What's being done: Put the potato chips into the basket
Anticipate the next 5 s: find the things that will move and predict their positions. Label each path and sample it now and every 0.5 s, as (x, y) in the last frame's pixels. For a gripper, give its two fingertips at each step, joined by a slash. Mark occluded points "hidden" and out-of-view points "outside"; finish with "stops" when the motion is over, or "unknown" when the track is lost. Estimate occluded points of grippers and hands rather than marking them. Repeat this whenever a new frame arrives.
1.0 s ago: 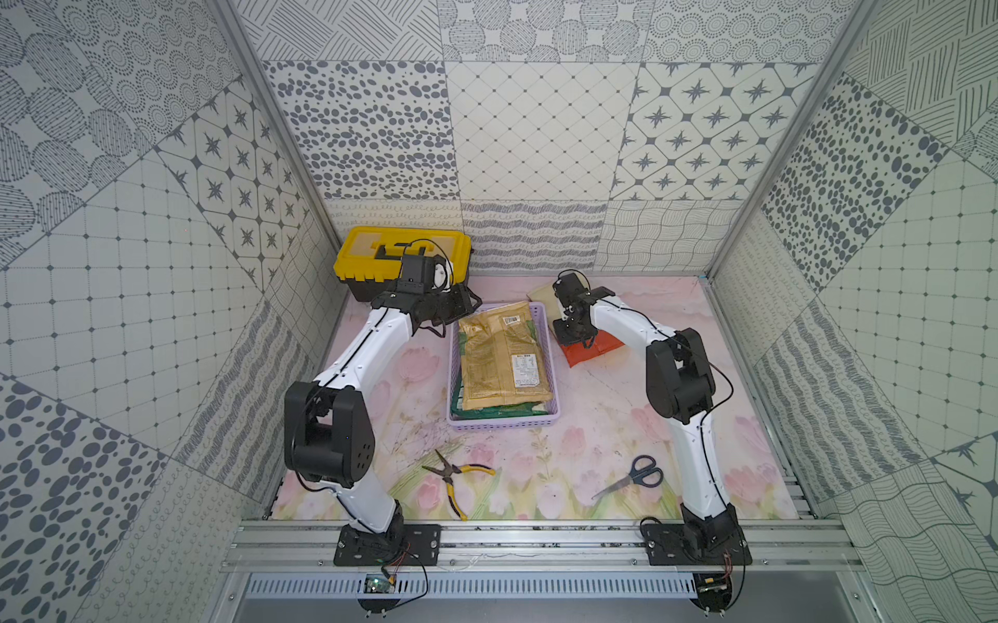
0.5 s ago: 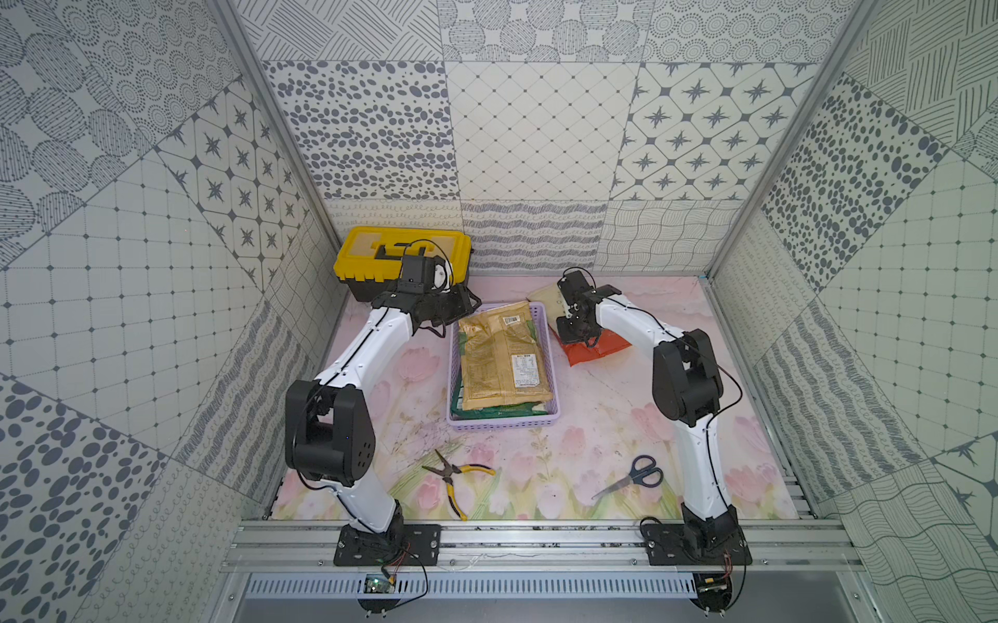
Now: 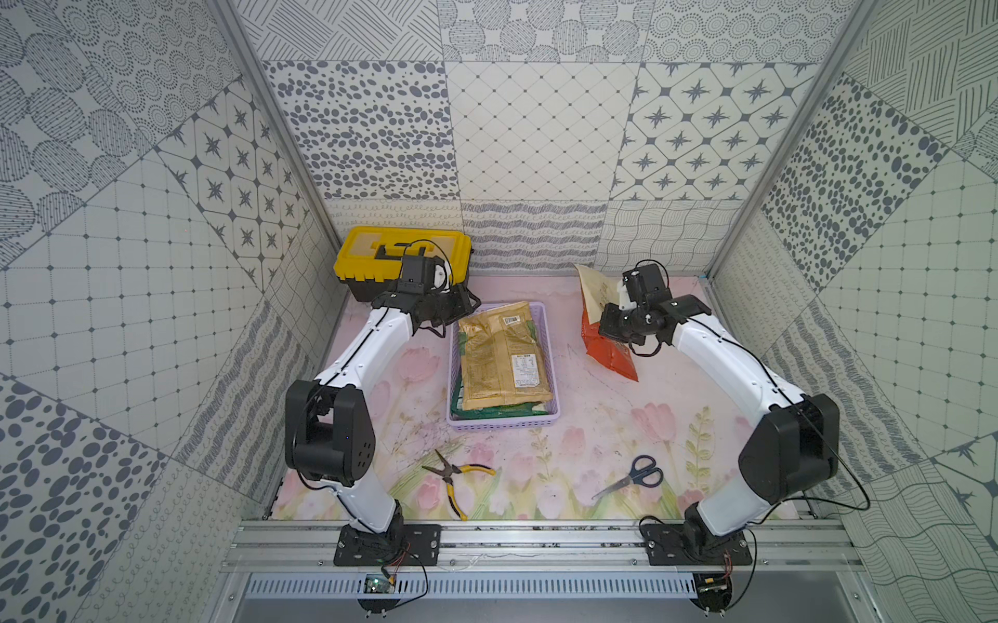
cream and red chips bag: (605, 321) (569, 316) (526, 334) (515, 344) stops
left gripper: (476, 308)/(482, 299) (475, 308)/(480, 299) (465, 309)/(470, 299) (453, 312)/(458, 300) (446, 313)/(451, 302) (446, 313)/(451, 302) (446, 313)/(451, 302) (420, 335)/(432, 330) (405, 352)/(420, 350) (410, 351)/(424, 349) (417, 349)/(432, 347)
right gripper: (597, 332)/(597, 326) (566, 329)/(566, 322) (522, 345)/(522, 338) (503, 356)/(503, 350) (477, 351)/(479, 346) (486, 345)/(489, 336) (488, 351)/(490, 336) (605, 358)/(614, 340) (655, 370)/(666, 349) (642, 376)/(647, 354) (636, 375)/(637, 352)

